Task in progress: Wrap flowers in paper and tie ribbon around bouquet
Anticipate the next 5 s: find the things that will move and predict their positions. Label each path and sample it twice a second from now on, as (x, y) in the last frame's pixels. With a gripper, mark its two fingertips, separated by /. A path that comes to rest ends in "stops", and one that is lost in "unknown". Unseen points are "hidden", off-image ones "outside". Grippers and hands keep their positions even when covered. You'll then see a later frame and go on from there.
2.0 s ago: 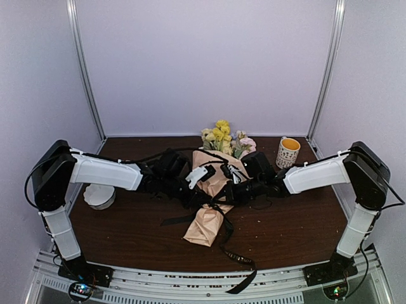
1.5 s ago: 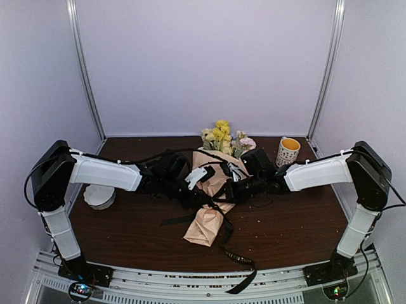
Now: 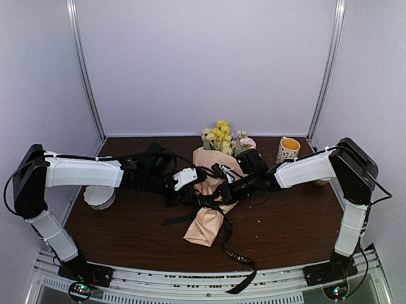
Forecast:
robot's left gripper: (192, 193)/(194, 201) (204, 199)/(204, 204) (206, 202)/(205, 205) (206, 197)/(206, 197) (208, 197)/(208, 197) (208, 196)/(208, 199) (208, 188)/(209, 196) (214, 191)/(215, 199) (211, 198)/(211, 199) stops
robot's right gripper: (209, 201)/(211, 201) (208, 198)/(209, 198) (208, 199)/(209, 199) (207, 198)/(208, 199) (210, 200)/(211, 200) (211, 201)/(211, 201) (212, 200)/(212, 200) (212, 201)/(212, 201) (215, 197)/(215, 197) (220, 196)/(220, 196) (223, 194)/(223, 194)

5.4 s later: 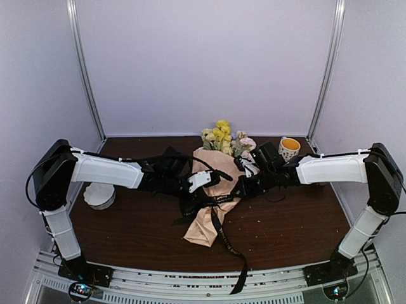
robot's left gripper: (208, 200)/(208, 201) (208, 201)/(208, 201) (207, 202)/(207, 202) (207, 202)/(207, 204) (187, 183)/(192, 204) (176, 193)/(182, 213) (187, 200)/(187, 201) (184, 178)/(184, 178) (184, 180)/(184, 180) (183, 183)/(183, 184) (182, 184)/(182, 185)
robot's right gripper: (232, 194)/(232, 194) (238, 202)/(242, 203) (228, 198)/(237, 200) (230, 199)/(231, 199) (231, 199)/(231, 199) (231, 199)/(231, 199) (232, 200)/(232, 200) (238, 217)/(238, 217) (246, 241)/(246, 241) (250, 244)/(250, 244) (250, 245)/(250, 245)

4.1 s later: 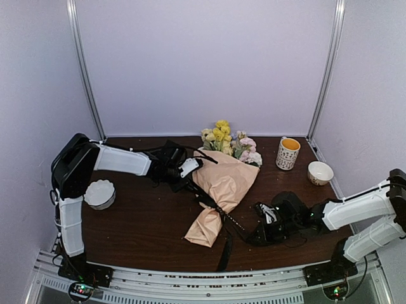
robot's left gripper: (184, 181)/(184, 181) (181, 184)/(182, 184) (178, 181)/(182, 188) (163, 164)/(175, 183) (175, 182)/(178, 188) (190, 198)/(194, 212) (194, 198)/(197, 207) (193, 203)/(193, 203) (182, 212)/(182, 213) (160, 231)/(160, 232) (148, 239)/(154, 245)
robot's right gripper: (248, 242)/(248, 242) (250, 245)/(250, 245) (250, 241)/(250, 241) (245, 210)/(245, 210) (247, 209)/(247, 209) (244, 210)/(244, 210) (244, 210)/(244, 210) (245, 207)/(251, 207) (219, 183)/(226, 182) stops

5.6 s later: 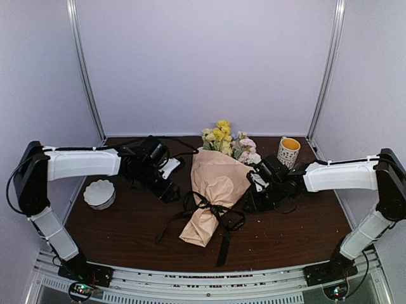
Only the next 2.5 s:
robot's left gripper: (166, 189)/(179, 199) (180, 188)/(192, 197) (184, 200)/(184, 200) (181, 197)/(181, 198) (177, 198)/(178, 198) (166, 162)/(181, 176)
robot's right gripper: (243, 209)/(255, 207) (237, 216)/(248, 215) (243, 222)/(243, 222) (249, 227)/(249, 227) (249, 228)/(249, 228) (261, 175)/(280, 176)

